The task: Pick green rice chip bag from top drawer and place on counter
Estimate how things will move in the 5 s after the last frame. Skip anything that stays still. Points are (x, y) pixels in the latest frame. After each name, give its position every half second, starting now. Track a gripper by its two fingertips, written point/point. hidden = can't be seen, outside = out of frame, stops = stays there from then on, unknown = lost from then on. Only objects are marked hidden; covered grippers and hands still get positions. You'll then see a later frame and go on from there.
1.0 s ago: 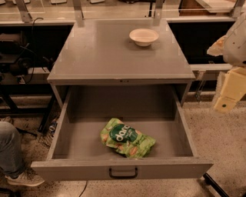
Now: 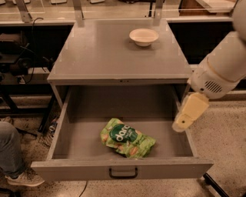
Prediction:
robot gripper: (176, 128)/(188, 82) (154, 134)/(177, 97) (149, 135)/(173, 99) (140, 136)/(164, 103) (126, 136)/(149, 108) (116, 141)/(140, 113) (110, 146)/(131, 118) (108, 149)/(127, 123) (106, 151)/(125, 127) (111, 146)/(119, 132) (119, 138)/(124, 129)

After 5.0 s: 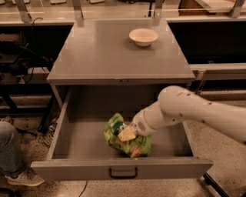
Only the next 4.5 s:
green rice chip bag: (127, 137) (145, 124) (163, 110) (157, 95) (147, 68) (134, 58) (125, 53) (120, 55) (118, 56) (118, 57)
robot gripper: (119, 138)/(124, 129) (137, 123)/(142, 115) (155, 109)/(161, 100) (150, 93)/(155, 85) (139, 67)/(145, 59) (126, 57)/(131, 49) (118, 51)/(123, 44) (112, 53)/(117, 45) (110, 54)/(115, 47) (107, 57)/(125, 43)

